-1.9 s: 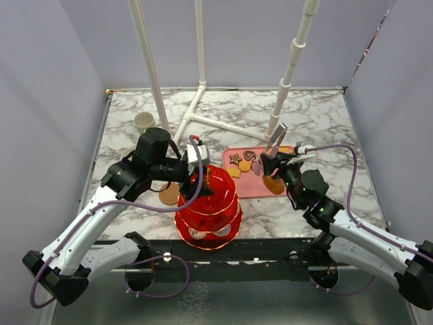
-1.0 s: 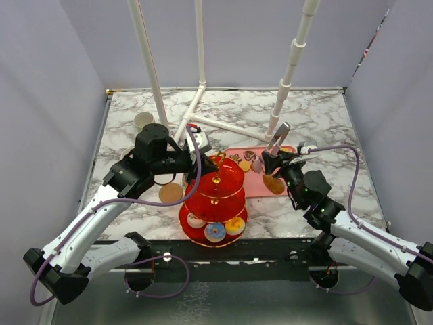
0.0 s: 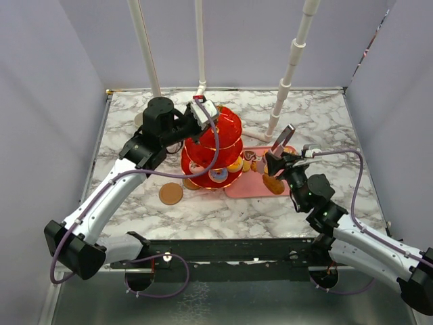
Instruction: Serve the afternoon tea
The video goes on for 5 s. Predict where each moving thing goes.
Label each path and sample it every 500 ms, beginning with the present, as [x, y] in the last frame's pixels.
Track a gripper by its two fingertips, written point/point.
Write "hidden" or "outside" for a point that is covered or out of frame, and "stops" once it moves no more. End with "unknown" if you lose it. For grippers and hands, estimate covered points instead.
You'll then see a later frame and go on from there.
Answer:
red three-tier stand: [213, 148] [210, 133] [209, 126] [208, 125] [209, 124] [212, 126] [211, 130] [205, 130] [203, 129] stops
pink-white donut: [198, 167] [196, 152] [196, 146] [195, 145] [195, 144] [198, 146] [201, 152] [196, 152] stops
blue donut: [218, 174] [215, 158] [216, 150] [215, 148] [215, 148] [217, 149] [220, 153] [215, 151] stops
yellow donut: [234, 165] [229, 149] [229, 140] [228, 138] [227, 138] [230, 139] [231, 141] [225, 138] stops
robot's left gripper: [217, 120]/[218, 120] [214, 103]/[214, 104] [212, 95]/[212, 96] [210, 92]/[210, 92] [212, 94]/[212, 94] [225, 101]/[225, 101] [211, 102]/[211, 102] [203, 99]/[203, 99] [192, 93]/[210, 108] [197, 108]/[214, 130] [228, 170]/[235, 189]

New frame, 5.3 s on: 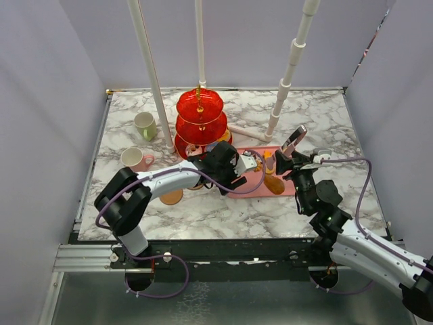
metal tongs with pink tips: [286, 147] [293, 146] [294, 146] [291, 147] [278, 149] [258, 156] [245, 157] [247, 154] [252, 147] [252, 137] [255, 131]
robot's left gripper: [227, 176]/[233, 190] [228, 177]/[233, 190] [238, 190]/[242, 204] [246, 179]/[251, 200] [249, 149]/[256, 177] [228, 110]/[242, 135] [240, 116]/[252, 142] [226, 105]/[242, 133] [219, 131]/[225, 163] [232, 145]/[235, 176] [227, 131]/[234, 149]
robot's right gripper: [278, 150]/[291, 149] [284, 149]/[298, 149] [285, 149]/[298, 149] [284, 151]/[297, 151] [265, 153]/[277, 149] [246, 168]/[256, 157] [232, 167]/[240, 155] [238, 158]/[247, 147] [242, 152]/[252, 141] [237, 146]/[247, 135] [237, 139]/[248, 130]

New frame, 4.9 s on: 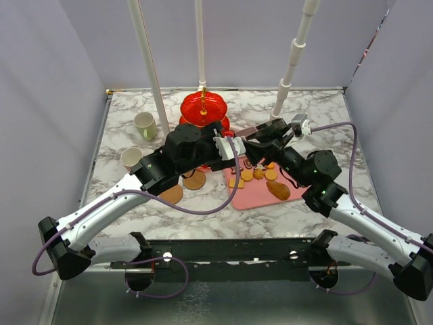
metal tongs with pink tips: [256, 131] [253, 131] [250, 129] [250, 128] [251, 128] [253, 128] [270, 138] [285, 146] [292, 148] stops
robot's left gripper: [225, 131]/[234, 153] [233, 138]/[236, 144] [234, 138]/[237, 145] [234, 138]/[237, 144] [235, 139]/[237, 145] [236, 134]/[241, 154] [225, 124]/[238, 153] [190, 119]/[210, 137] [184, 126]/[202, 146] [179, 124]/[197, 145] [178, 125]/[196, 146]
robot's right gripper: [238, 139]/[249, 130] [236, 140]/[247, 130] [235, 136]/[246, 127] [232, 134]/[245, 124] [232, 135]/[242, 125] [235, 135]/[243, 126] [256, 135]/[269, 130] [277, 147]/[294, 148] [283, 148]/[300, 153] [282, 145]/[299, 152] [289, 144]/[303, 151]

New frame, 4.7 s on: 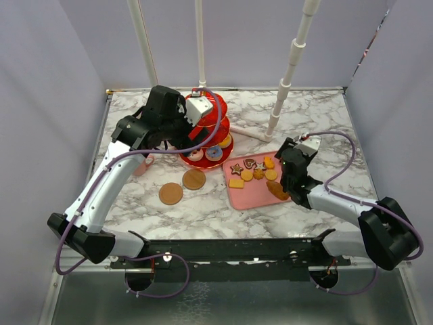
metal tongs with pink tips: [294, 146] [295, 147] [296, 147] [294, 145] [292, 145] [292, 146] [290, 146] [283, 147] stops
yellow rectangular biscuit: hidden hidden [282, 155] [282, 155] [282, 154] [282, 152] [279, 151] [271, 151] [268, 151] stops
robot's left gripper: [178, 125]/[196, 146] [178, 125]/[196, 146] [180, 122]/[200, 141] [185, 104]/[208, 117] [195, 93]/[210, 99] [203, 92]/[206, 94] [212, 95]/[212, 96] [212, 97]/[213, 97] [195, 88]/[217, 100] [188, 93]/[208, 96] [198, 97]/[207, 98]
robot's right gripper: [286, 144]/[301, 150] [290, 145]/[304, 151] [291, 148]/[303, 154] [291, 145]/[301, 148] [288, 145]/[298, 147] [288, 143]/[298, 145] [285, 143]/[294, 144] [275, 145]/[285, 144] stops

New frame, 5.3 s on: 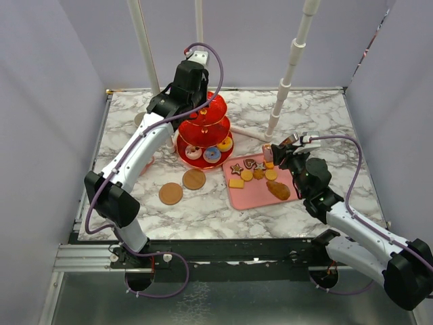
pink-white donut: [194, 152] [196, 154] [196, 155] [196, 154] [195, 153] [195, 152] [203, 155] [200, 156] stops
blue donut: [212, 154] [214, 152] [215, 152] [215, 153] [214, 154] [214, 155] [221, 150] [218, 151] stops
robot's left gripper: [202, 96]/[203, 96] [198, 97]/[215, 97] [194, 102]/[217, 115] [192, 99]/[204, 113] [204, 106]/[207, 109] [208, 108]/[209, 108] [205, 106]/[206, 106] [204, 111]/[225, 111] [196, 105]/[213, 113] [200, 104]/[206, 110] [211, 107]/[212, 108]

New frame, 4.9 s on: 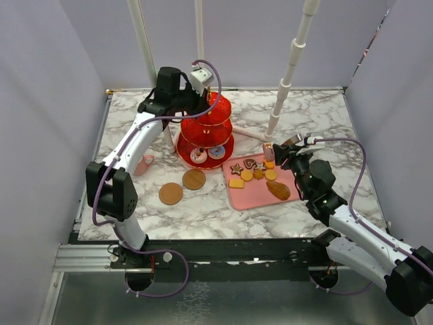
pink-white donut: [198, 156] [201, 157] [209, 157] [209, 157] [208, 157] [209, 157] [212, 156] [223, 154] [220, 153] [216, 152] [216, 152]
metal tongs with pink tips: [282, 146] [282, 146] [282, 146] [281, 145] [281, 145] [281, 145] [281, 145] [281, 144] [265, 145] [252, 147] [260, 145]
yellow rectangular biscuit: [268, 148] [267, 148] [266, 148] [265, 147] [265, 147] [265, 148] [265, 147] [264, 146] [248, 150] [236, 152] [241, 149]
robot's left gripper: [210, 107]/[211, 108] [209, 104]/[210, 104] [205, 105]/[207, 105] [199, 109]/[216, 109] [192, 100]/[212, 108] [207, 107]/[211, 110] [209, 104]/[209, 105] [212, 105]/[213, 105] [203, 107]/[204, 107] [194, 111]/[218, 114] [188, 106]/[207, 114]
robot's right gripper: [276, 144]/[285, 143] [276, 144]/[285, 143] [275, 144]/[284, 143] [274, 143]/[283, 141] [274, 143]/[283, 141] [274, 143]/[283, 142] [274, 143]/[283, 142] [274, 143]/[283, 142] [258, 145]/[266, 143] [241, 147]/[249, 144] [251, 143]/[259, 140]

